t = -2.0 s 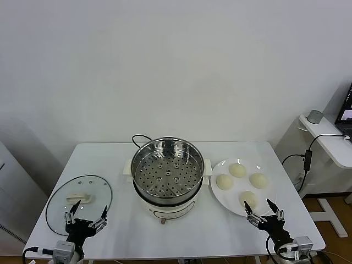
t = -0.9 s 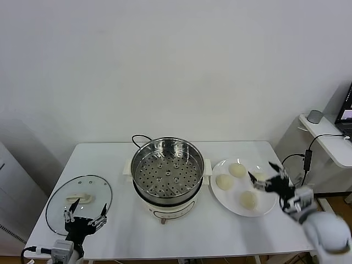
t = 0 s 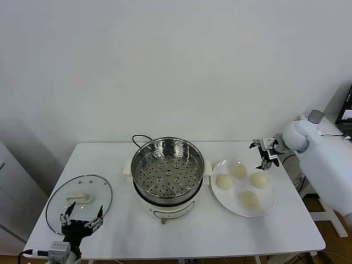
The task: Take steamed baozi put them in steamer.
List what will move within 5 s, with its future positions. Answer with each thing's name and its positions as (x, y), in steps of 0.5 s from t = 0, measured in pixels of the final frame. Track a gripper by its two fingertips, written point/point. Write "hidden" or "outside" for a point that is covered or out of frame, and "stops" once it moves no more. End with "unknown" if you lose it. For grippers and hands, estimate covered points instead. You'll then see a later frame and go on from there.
white baozi: (238, 170) (238, 170) (238, 170) (238, 170) (223, 157) (205, 141) (188, 130) (176, 141) (166, 150) (164, 153) (164, 154)
robot's left gripper: (76, 204)/(101, 207) (76, 206)/(102, 208) (76, 207)/(102, 209) (77, 207)/(102, 210) (77, 207)/(102, 209) (74, 204)/(100, 206) (69, 205)/(95, 206) (67, 206)/(94, 207) stops
robot's right gripper: (251, 152)/(257, 170) (242, 161)/(247, 178) (238, 163)/(243, 180) (238, 163)/(241, 178) (238, 161)/(240, 169) (213, 133)/(217, 142) (178, 129)/(186, 137) (165, 141)/(175, 145) (161, 151)/(171, 153) (158, 152)/(172, 156) (160, 148)/(180, 154)

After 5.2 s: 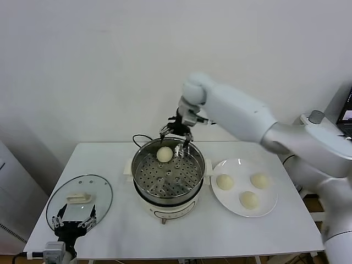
white baozi: (224, 182) (224, 182) (224, 182) (224, 182) (224, 182) (224, 182) (225, 179) (227, 174) (229, 169) (210, 159) (185, 148)
robot's left gripper: (67, 207)/(93, 207) (69, 206)/(95, 207) (69, 208)/(95, 209) (70, 210)/(96, 211) (70, 211)/(96, 213) (70, 211)/(96, 212) (70, 211)/(96, 212) (71, 211)/(96, 212) (74, 209)/(100, 210) (76, 205)/(101, 206) (75, 203)/(102, 204)
robot's right gripper: (166, 142)/(186, 148) (209, 128)/(222, 145) (233, 150)/(238, 169) (230, 170)/(234, 188) (229, 171)/(232, 189) (229, 174)/(231, 191) (227, 175)/(230, 192) (227, 177)/(228, 190) (232, 167)/(233, 177) (221, 140)/(223, 150) (187, 146)/(188, 156)

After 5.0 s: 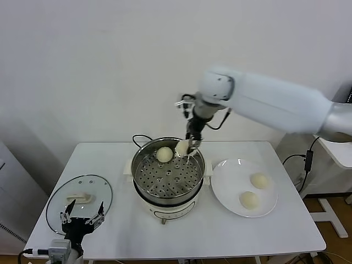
white baozi: (185, 148) (160, 163) (148, 171) (146, 173) stops
robot's left gripper: (75, 203)/(102, 204) (77, 201)/(103, 202) (78, 200)/(104, 201) (79, 200)/(105, 200) (79, 200)/(105, 201) (78, 202)/(104, 203) (82, 208)/(108, 209) (83, 211)/(109, 212) (83, 213)/(108, 214) stops
robot's right gripper: (187, 146)/(188, 156) (160, 160)/(161, 171) (151, 166)/(151, 176) (149, 163)/(150, 179) (165, 147)/(166, 166) (225, 137)/(228, 157) (249, 166)/(256, 186) (253, 184)/(261, 204) (247, 189)/(255, 209) stops

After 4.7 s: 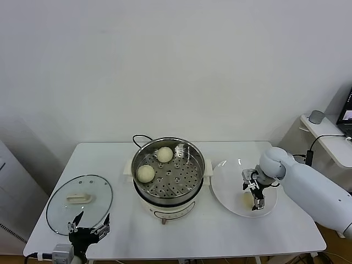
white baozi: (249, 200) (249, 200) (247, 187) (246, 175) (224, 165) (189, 155) (173, 170) (166, 184) (166, 188) stops
robot's left gripper: (83, 214)/(108, 215) (84, 214)/(108, 215) (85, 214)/(109, 215) (83, 211)/(108, 212) (76, 208)/(101, 209) (73, 204)/(99, 204) (74, 202)/(100, 202) (75, 202)/(101, 202) (75, 202)/(102, 202) (75, 201)/(101, 201) (79, 202)/(105, 200)
robot's right gripper: (246, 191)/(253, 210) (248, 192)/(255, 211) (249, 194)/(254, 208) (249, 180)/(254, 193) (224, 142)/(229, 154) (181, 148)/(193, 156) (164, 171)/(179, 172) (160, 188)/(174, 186) (157, 194)/(176, 191) (164, 171)/(187, 176) (221, 138)/(234, 157)

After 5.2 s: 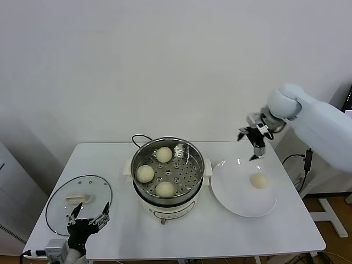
white baozi: (259, 180) (259, 180) (259, 180) (259, 180) (259, 180) (259, 180) (252, 168) (244, 153) (220, 144) (193, 154) (187, 166)
robot's left gripper: (82, 205)/(107, 203) (85, 209)/(109, 208) (85, 210)/(109, 209) (85, 211)/(109, 210) (86, 212)/(110, 211) (86, 212)/(110, 211) (88, 212)/(112, 212) (86, 208)/(110, 208) (85, 202)/(110, 202) (86, 199)/(111, 199) (88, 199)/(112, 199)
robot's right gripper: (241, 143)/(250, 162) (254, 158)/(260, 176) (257, 166)/(261, 183) (259, 171)/(264, 188) (260, 172)/(264, 190) (259, 173)/(263, 191) (260, 175)/(263, 186) (254, 154)/(255, 164) (222, 138)/(223, 149) (195, 149)/(196, 160) (189, 162)/(190, 173)

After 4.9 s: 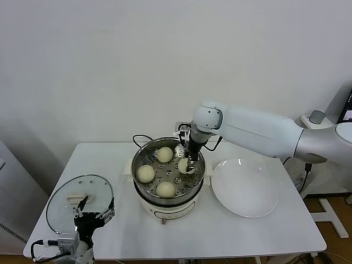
robot's left gripper: (88, 199)/(112, 199) (88, 199)/(112, 199) (84, 198)/(109, 197) (80, 193)/(106, 191) (79, 185)/(104, 186) (58, 183)/(82, 190) (64, 180)/(72, 194) (72, 189)/(76, 204) (70, 189)/(75, 203) (69, 186)/(73, 200) (68, 183)/(73, 197)
robot's right gripper: (189, 161)/(190, 172) (189, 161)/(190, 175) (188, 149)/(188, 168) (187, 112)/(178, 131) (231, 119)/(214, 125) (252, 153)/(236, 151) (259, 165)/(242, 162) (262, 168)/(245, 165) (260, 172)/(244, 168) (258, 173)/(242, 170) (257, 175)/(241, 171)

